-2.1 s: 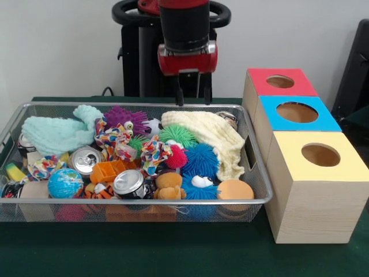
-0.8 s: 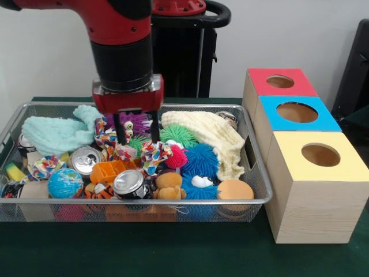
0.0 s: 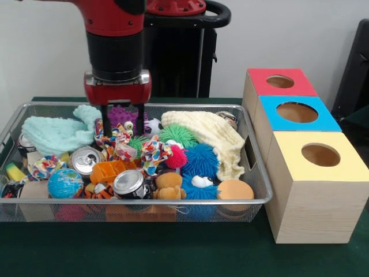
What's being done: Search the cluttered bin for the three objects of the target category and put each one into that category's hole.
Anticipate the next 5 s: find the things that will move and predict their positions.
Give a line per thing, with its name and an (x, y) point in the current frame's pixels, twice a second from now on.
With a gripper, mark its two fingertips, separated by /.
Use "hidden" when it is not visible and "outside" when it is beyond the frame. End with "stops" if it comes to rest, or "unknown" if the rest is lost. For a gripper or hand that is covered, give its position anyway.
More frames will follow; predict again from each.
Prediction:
crumpled multicolored wrapper: (155, 155) (155, 155) (160, 157) (157, 156) (152, 155) (149, 153) (156, 156) (170, 159) (163, 156) (162, 136) (206, 107)
gripper: (132, 135)/(109, 137) (172, 139)/(150, 142) (184, 146)/(164, 150) (175, 134)/(155, 138) (166, 142)/(147, 146) (149, 144)/(129, 147) (148, 154)/(128, 156) (180, 163)/(165, 165) (161, 162)/(161, 162) (155, 137)/(155, 137) (199, 106)/(199, 106)

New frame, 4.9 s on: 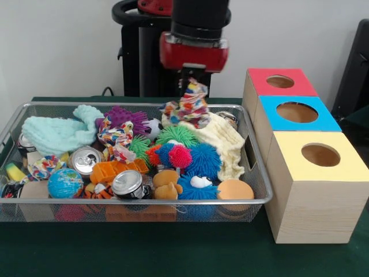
crumpled multicolored wrapper: (187, 107) (279, 110) (330, 137) (331, 149) (333, 144) (325, 148) (322, 155) (322, 160) hidden hidden hidden
gripper: (184, 108)/(184, 108) (272, 110)/(272, 110) (327, 143)/(327, 143) (321, 159)/(321, 159) (327, 141)/(327, 141) (312, 148)/(312, 148) (310, 167)/(310, 167) (310, 179)/(310, 179) (316, 181)/(303, 180) (316, 181)/(299, 179) (301, 179)/(301, 179)

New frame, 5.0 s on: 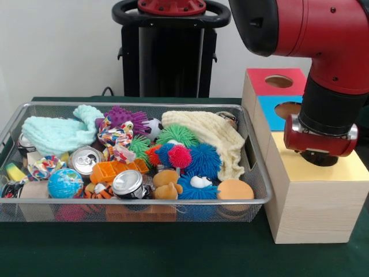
gripper: (302, 178)/(300, 178) (302, 180)/(302, 180) (312, 167)/(312, 167) (332, 136)/(332, 136) (292, 72)/(292, 72) (192, 74)/(192, 74) (137, 105)/(132, 104) (162, 120)/(140, 119) (155, 112)/(134, 112) (160, 122)/(139, 123) (143, 131)/(122, 134)

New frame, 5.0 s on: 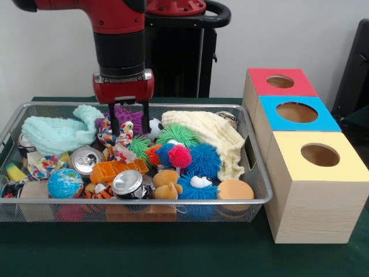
crumpled multicolored wrapper: (116, 142) (116, 143) (116, 143) (126, 145) (133, 145) (143, 136) (172, 109) (275, 89) (332, 99) (289, 125) (283, 141)
gripper: (142, 132)/(120, 134) (130, 134)/(109, 136) (111, 132)/(90, 134) (131, 138)/(112, 141) (143, 140)/(127, 144) (144, 138)/(144, 138) (174, 107)/(174, 107) (261, 88)/(261, 88) (324, 96)/(324, 96) (284, 126)/(284, 126) (280, 141)/(280, 141)

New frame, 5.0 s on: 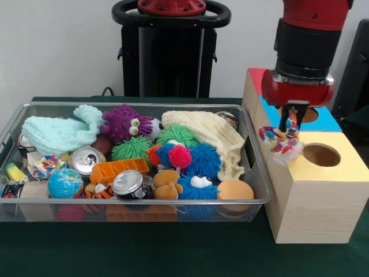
crumpled multicolored wrapper: (283, 141) (318, 125) (322, 148) (330, 148) (330, 148) (323, 154) (317, 156) (317, 156) (319, 157) stops
gripper: (281, 141)/(281, 141) (314, 123)/(314, 123) (318, 146)/(318, 146) (324, 152)/(324, 152) (328, 150)/(328, 150) (315, 163)/(315, 163) (303, 172)/(303, 172) (317, 173)/(301, 172) (318, 171)/(302, 171) (309, 159)/(309, 159) (319, 162)/(305, 161)

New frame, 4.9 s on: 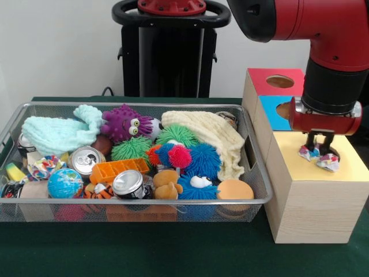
gripper: (309, 161)/(309, 161) (322, 162)/(303, 161) (314, 159)/(314, 159) (329, 148)/(312, 147) (341, 142)/(315, 140) (331, 136)/(331, 136) (338, 139)/(338, 139) (323, 151)/(323, 151) (307, 154)/(307, 154) (307, 159)/(307, 159) (312, 119)/(312, 119)

